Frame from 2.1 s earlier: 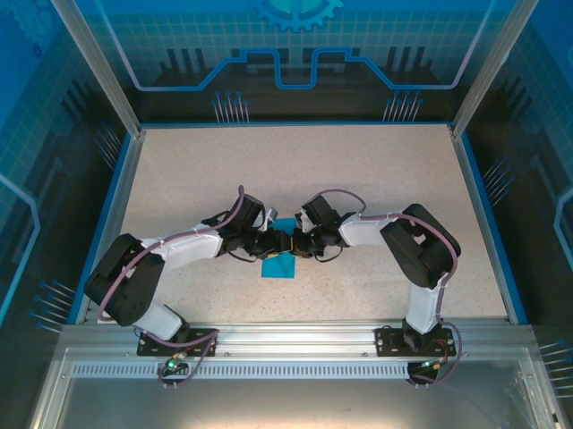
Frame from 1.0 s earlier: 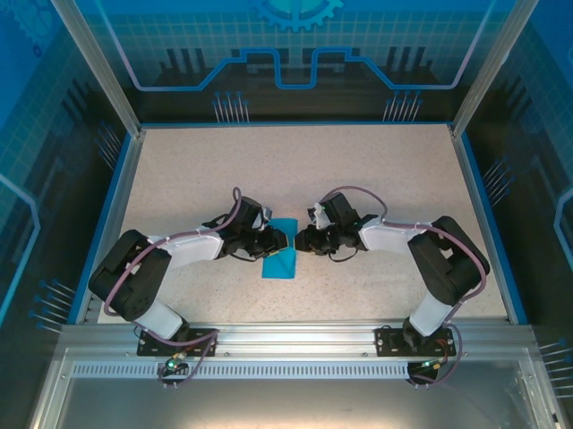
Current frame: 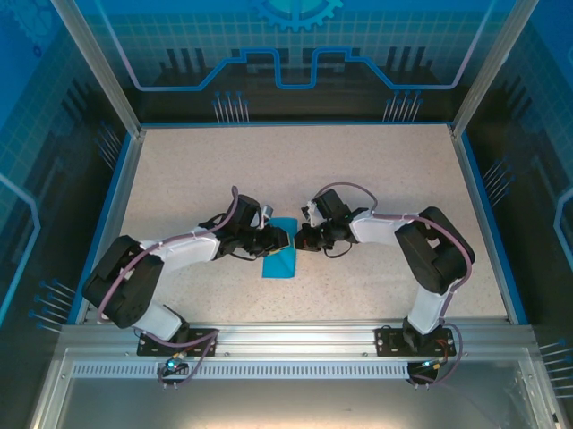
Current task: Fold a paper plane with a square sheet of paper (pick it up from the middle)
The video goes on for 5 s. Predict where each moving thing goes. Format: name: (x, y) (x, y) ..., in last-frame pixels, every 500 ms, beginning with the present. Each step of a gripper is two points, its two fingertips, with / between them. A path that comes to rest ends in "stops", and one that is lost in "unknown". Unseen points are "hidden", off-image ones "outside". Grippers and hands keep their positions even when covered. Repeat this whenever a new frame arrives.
robot's left gripper: (284, 247)/(289, 244) (285, 254)/(290, 252) (285, 256)/(290, 253) (285, 257)/(290, 255) (285, 258)/(289, 256) (285, 259)/(289, 257) stops
robot's right gripper: (295, 247)/(295, 247) (296, 247)/(296, 247) (296, 247)/(296, 247) (295, 247)/(295, 247) (295, 246)/(295, 246) (294, 246)/(294, 246) (294, 243)/(298, 244) (293, 253)/(294, 253) (292, 270)/(292, 270) (294, 273)/(294, 273) (293, 275)/(293, 275)

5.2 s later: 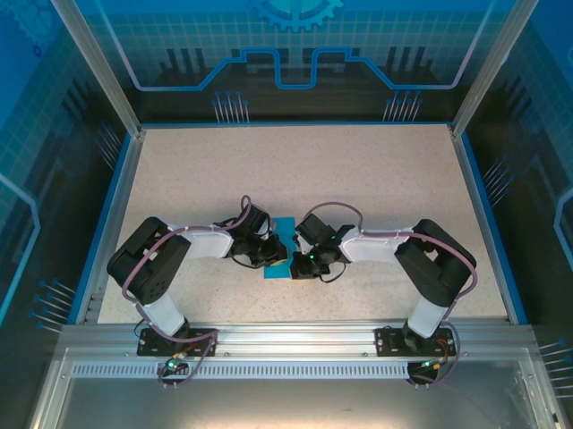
robot's left gripper: (284, 260)/(286, 259) (284, 260)/(286, 259) (283, 258)/(285, 257) (267, 245)/(269, 244) (277, 234)/(279, 233) (284, 262)/(285, 261) (283, 263)/(284, 262) (278, 258)/(280, 257) (267, 250)/(269, 249) (254, 238)/(258, 236) (250, 248)/(260, 241)
robot's right gripper: (294, 277)/(294, 277) (287, 267)/(287, 267) (292, 272)/(292, 272) (292, 272)/(292, 272) (292, 272)/(292, 272) (292, 272)/(292, 272) (292, 272)/(292, 272) (292, 273)/(292, 273) (292, 272)/(292, 272) (290, 271)/(293, 271) (284, 244)/(290, 244)

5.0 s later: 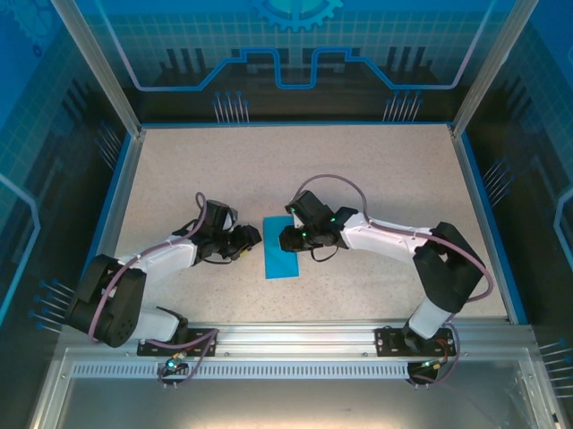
blue sheet of paper: (280, 247) (280, 247) (279, 247) (279, 247) (267, 230) (251, 218) (255, 222) (271, 229) (283, 232) (295, 234) (299, 239)
robot's left gripper: (250, 247)/(259, 240) (265, 253)/(274, 246) (272, 255)/(280, 249) (277, 249)/(280, 247) (268, 229)/(269, 229) (255, 219)/(256, 219) (273, 231)/(277, 232) (287, 238)/(298, 242) (296, 240)/(314, 244) (291, 227)/(311, 230) (260, 232)/(280, 232)
robot's right gripper: (284, 244)/(290, 244) (289, 247)/(295, 247) (291, 249)/(296, 250) (291, 249)/(296, 250) (319, 222)/(341, 227) (350, 229)/(378, 239) (360, 233)/(388, 245) (362, 237)/(390, 250) (359, 238)/(387, 251) (333, 239)/(358, 247) (295, 254)/(315, 260)

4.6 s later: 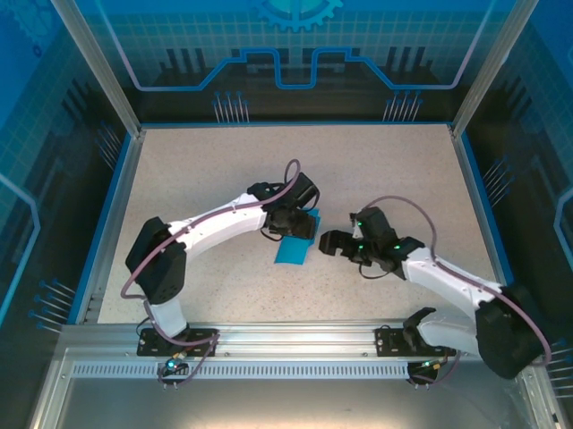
robot's left gripper: (286, 229)/(306, 232) (257, 235)/(277, 233) (269, 248)/(287, 243) (274, 260)/(290, 255) (280, 265)/(296, 262) (283, 256)/(296, 254) (290, 244)/(297, 243) stops
robot's right gripper: (322, 244)/(347, 252) (295, 256)/(313, 262) (302, 253)/(320, 259) (308, 250)/(325, 256) (311, 248)/(329, 254) (317, 248)/(335, 255) (311, 251)/(328, 258) (307, 258)/(323, 265) (304, 260)/(315, 266) (299, 260)/(309, 266) (303, 261)/(304, 262)

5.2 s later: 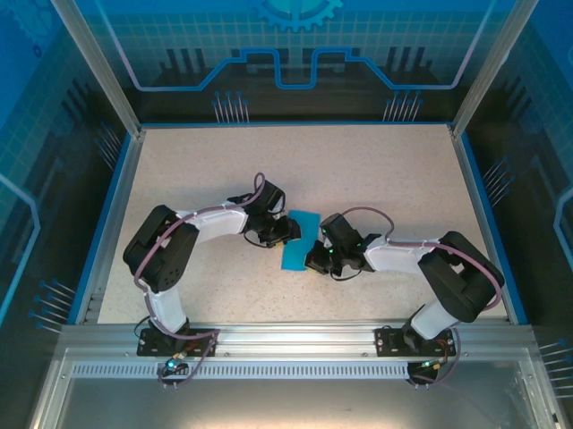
blue sheet of paper: (301, 240) (296, 248) (294, 252) (293, 252) stops
robot's right gripper: (306, 265)/(306, 265) (310, 275)/(310, 275) (309, 271)/(312, 272) (311, 269)/(312, 269) (297, 257)/(298, 258) (292, 258)/(293, 258) (291, 258)/(291, 259) (290, 258)/(291, 259) stops

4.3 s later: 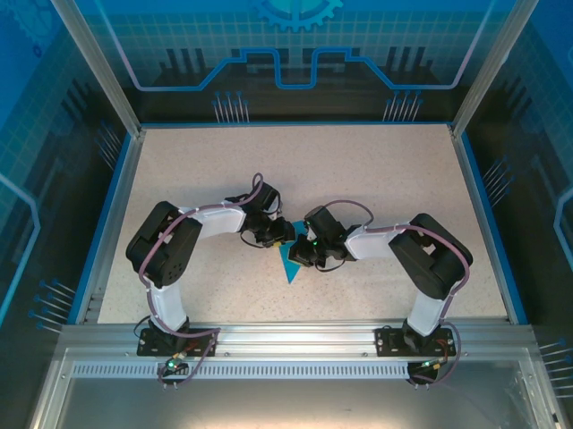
robot's left gripper: (284, 243)/(292, 240) (283, 242)/(292, 239) (265, 226)/(276, 220) (265, 240)/(272, 236) (282, 252)/(284, 251) (284, 257)/(284, 257) stops
robot's right gripper: (290, 259)/(291, 259) (288, 258)/(291, 259) (281, 254)/(291, 259) (291, 258)/(291, 259) (291, 259)/(291, 259) (291, 259)/(291, 259) (293, 259)/(293, 259) (289, 270)/(289, 270) (291, 274)/(291, 274) (289, 279)/(289, 279) (290, 282)/(290, 282)

